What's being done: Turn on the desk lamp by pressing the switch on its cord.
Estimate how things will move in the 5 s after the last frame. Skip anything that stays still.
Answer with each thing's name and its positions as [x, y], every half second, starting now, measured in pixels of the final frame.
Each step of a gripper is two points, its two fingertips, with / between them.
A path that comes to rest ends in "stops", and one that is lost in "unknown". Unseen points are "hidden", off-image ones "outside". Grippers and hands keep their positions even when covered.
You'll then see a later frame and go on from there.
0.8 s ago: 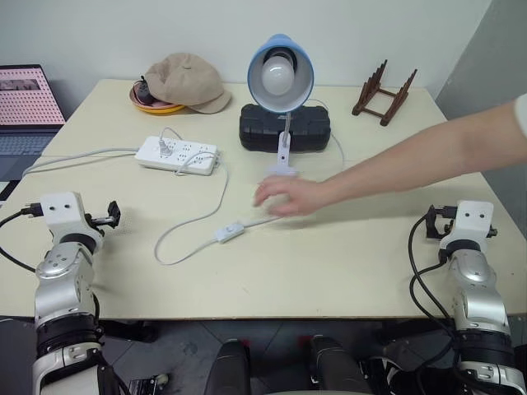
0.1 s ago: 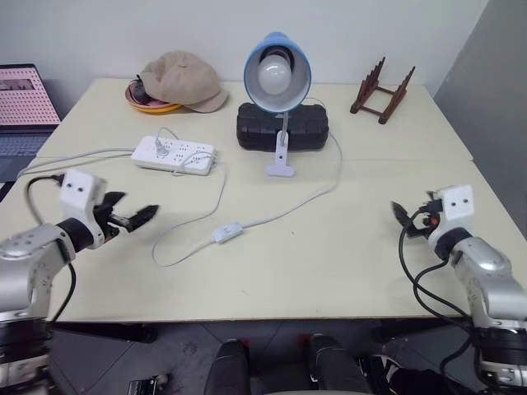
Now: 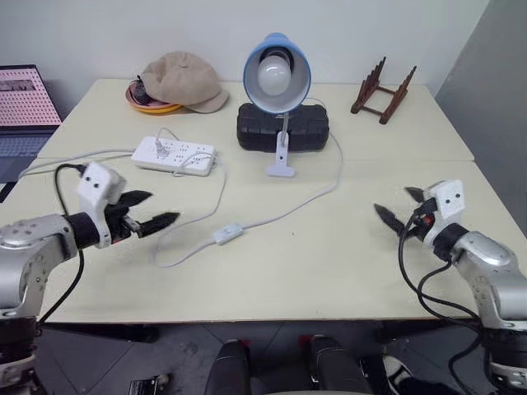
white inline cord switch: [229, 232] [229, 232] [228, 229] [267, 214] [289, 209] [292, 211] [292, 210] [291, 211] [290, 214] [289, 218] [288, 220]
left gripper: [180, 213]/[152, 194] [221, 245]/[205, 218] [226, 241]/[217, 224] [266, 226]/[256, 213] [290, 222]/[278, 209] [293, 224]/[281, 211] [293, 225]/[281, 211] [289, 225]/[277, 209] [271, 225]/[259, 204] [253, 225]/[241, 198] [243, 225]/[231, 194]
right gripper: [374, 204]/[404, 188] [337, 251]/[354, 223] [331, 265]/[346, 234] [314, 236]/[317, 222] [294, 217]/[288, 207] [285, 215]/[279, 205] [285, 217]/[281, 210] [288, 220]/[286, 212] [304, 229]/[310, 212] [320, 238]/[333, 212] [329, 244]/[348, 211]

